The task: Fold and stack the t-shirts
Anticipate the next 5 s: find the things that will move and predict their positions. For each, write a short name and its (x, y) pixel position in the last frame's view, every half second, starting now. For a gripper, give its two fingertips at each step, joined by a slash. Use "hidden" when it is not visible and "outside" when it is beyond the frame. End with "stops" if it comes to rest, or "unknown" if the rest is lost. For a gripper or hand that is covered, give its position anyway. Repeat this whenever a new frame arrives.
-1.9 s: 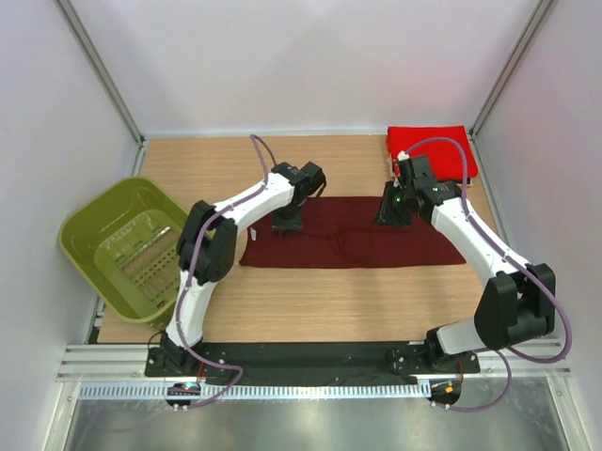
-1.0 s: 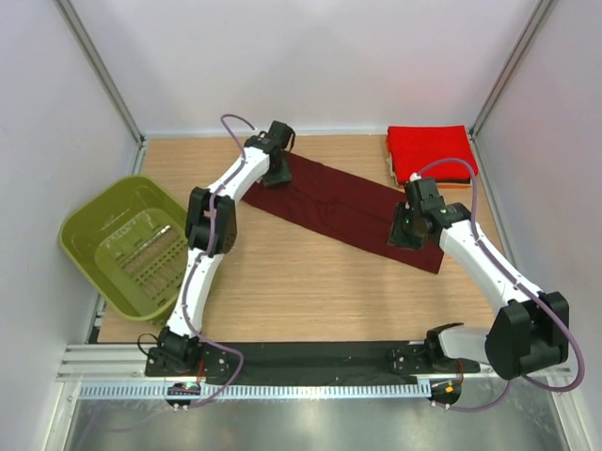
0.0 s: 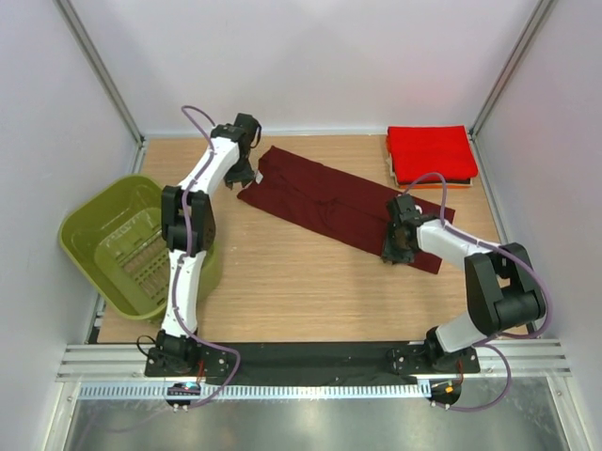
robot's left gripper: (233, 189)/(243, 186) (264, 176)/(264, 176) (283, 198)/(283, 198) (271, 201)/(271, 201) (266, 192)/(266, 192) (266, 185)/(267, 185) (269, 194)/(269, 193) stops
robot's right gripper: (385, 260)/(393, 262) (385, 249)/(393, 251) (390, 233)/(398, 235) (390, 255)/(398, 257) (391, 258)/(401, 263) (413, 260)/(423, 264) (420, 266)/(421, 266) (424, 275)/(425, 275) (414, 246)/(423, 250) (415, 247)/(424, 252) (426, 255)/(426, 255)

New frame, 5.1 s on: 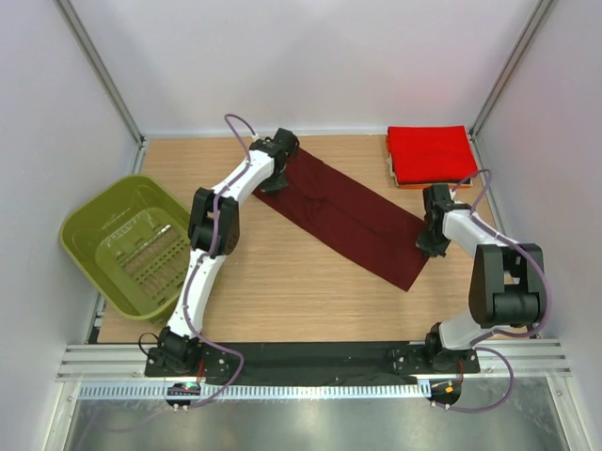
robot's left gripper: (269, 194)/(269, 194) (269, 194)/(269, 194) (269, 194)/(269, 194) (269, 194)/(269, 194) (268, 194)/(268, 194) (268, 194)/(269, 194) (268, 194)/(272, 193) (269, 190)/(273, 189) (273, 186)/(280, 184) (273, 163)/(282, 159) (270, 165)/(279, 162)
robot's right gripper: (428, 255)/(428, 255) (423, 246)/(429, 250) (419, 253)/(424, 256) (421, 254)/(421, 254) (428, 263)/(428, 263) (427, 268)/(429, 270) (426, 250)/(433, 255) (394, 267)/(401, 270) (389, 271)/(398, 274) (388, 281)/(400, 283) (386, 284)/(397, 286)

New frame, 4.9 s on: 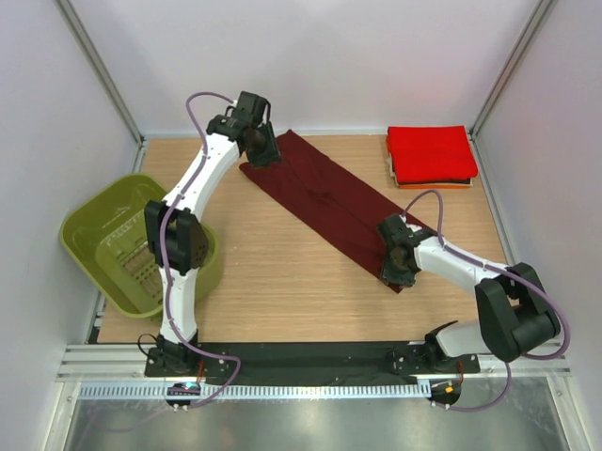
maroon t-shirt: (334, 207) (333, 214) (332, 227) (331, 228) (323, 231) (316, 234) stops
robot's left gripper: (271, 165)/(280, 162) (260, 163)/(270, 160) (264, 170)/(274, 167) (275, 191)/(283, 189) (273, 196)/(281, 194) (270, 186)/(279, 185) (271, 178)/(281, 175) (284, 233)/(295, 232) (274, 287)/(286, 285) (279, 314)/(292, 310) (283, 317)/(295, 313)
robot's right gripper: (387, 284)/(398, 286) (362, 297)/(372, 299) (331, 284)/(344, 286) (366, 251)/(378, 252) (364, 260)/(375, 263) (334, 268)/(344, 273) (338, 265)/(350, 268) (367, 312)/(373, 314) (359, 305)/(369, 307) (364, 290)/(377, 293) (369, 302)/(380, 306)

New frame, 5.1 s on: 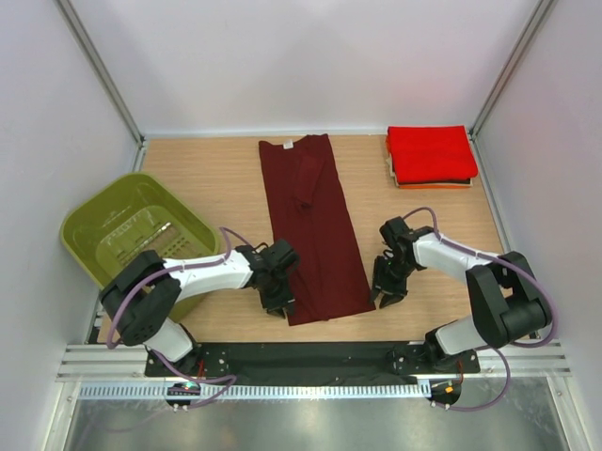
maroon t-shirt: (314, 235) (314, 235) (315, 237) (315, 237) (315, 237) (315, 235) (315, 227) (312, 212) (310, 202) (309, 198) (309, 196)
robot's left gripper: (286, 316)/(292, 314) (287, 314)/(287, 314) (278, 318)/(286, 316) (279, 322)/(290, 318) (288, 322)/(291, 321) (294, 315)/(294, 315) (292, 303)/(292, 303) (288, 257)/(288, 257) (276, 222)/(276, 222) (273, 209)/(273, 209) (271, 203)/(271, 203)
robot's right gripper: (370, 303)/(380, 306) (373, 305)/(373, 305) (372, 307)/(378, 310) (372, 302)/(382, 306) (373, 309)/(378, 311) (376, 302)/(376, 302) (375, 282)/(375, 282) (363, 241)/(363, 241) (353, 202)/(353, 202) (345, 190)/(345, 190) (343, 187)/(343, 187)

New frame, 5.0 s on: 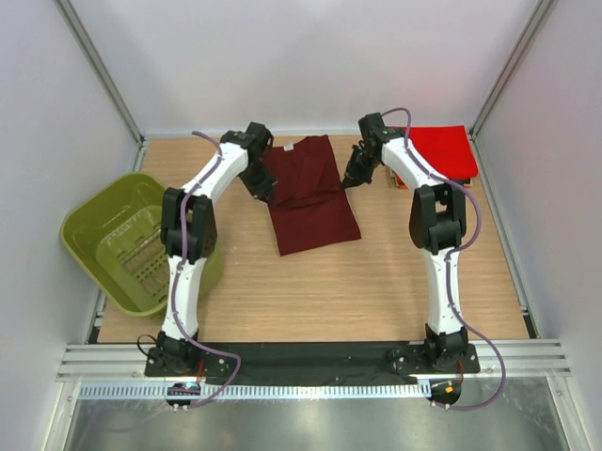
maroon t-shirt: (309, 195) (308, 195) (310, 194) (310, 194) (310, 194) (310, 194) (310, 194) (310, 194) (316, 200) (327, 215) (333, 222)
robot's left gripper: (270, 203)/(270, 203) (268, 200)/(269, 200) (266, 193)/(270, 190) (277, 189)/(277, 189) (284, 206)/(284, 206) (282, 206)/(282, 206) (271, 189)/(271, 189) (281, 170)/(282, 169) (283, 209)/(286, 209) (269, 242)/(274, 241) (282, 269)/(289, 267)
robot's right gripper: (343, 187)/(343, 187) (340, 185)/(340, 185) (344, 185)/(345, 186) (343, 181)/(347, 184) (347, 195)/(348, 195) (343, 194)/(344, 194) (339, 194)/(340, 195) (343, 198)/(351, 201) (356, 231)/(364, 233) (371, 262)/(371, 262) (374, 272)/(379, 274)

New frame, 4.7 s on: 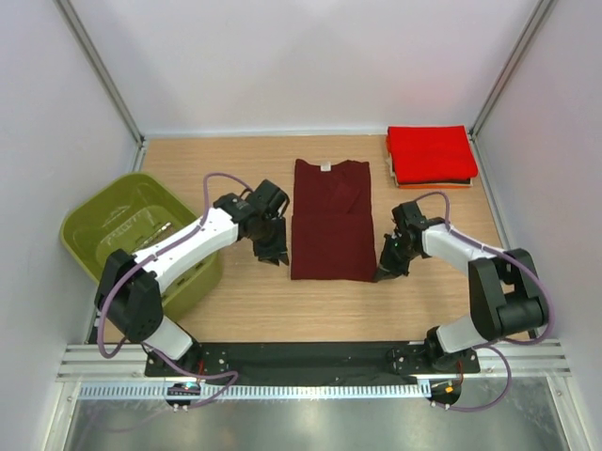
maroon t-shirt: (333, 222) (333, 222) (334, 223) (336, 224) (337, 225) (337, 225) (337, 225) (337, 225) (340, 227) (342, 229) (344, 231)
robot's left gripper: (280, 263)/(287, 262) (288, 268)/(295, 267) (287, 278)/(294, 277) (293, 279)/(293, 279) (292, 279)/(294, 278) (283, 282)/(293, 279) (286, 282)/(294, 279) (294, 280)/(294, 280) (289, 278)/(290, 278) (287, 288)/(295, 284) (297, 286)/(300, 285)
robot's right gripper: (375, 278)/(375, 278) (374, 260)/(380, 263) (367, 241)/(373, 243) (374, 245)/(374, 245) (379, 250)/(379, 250) (375, 257)/(387, 263) (376, 278)/(386, 285) (378, 282)/(378, 282) (383, 284)/(383, 284) stops

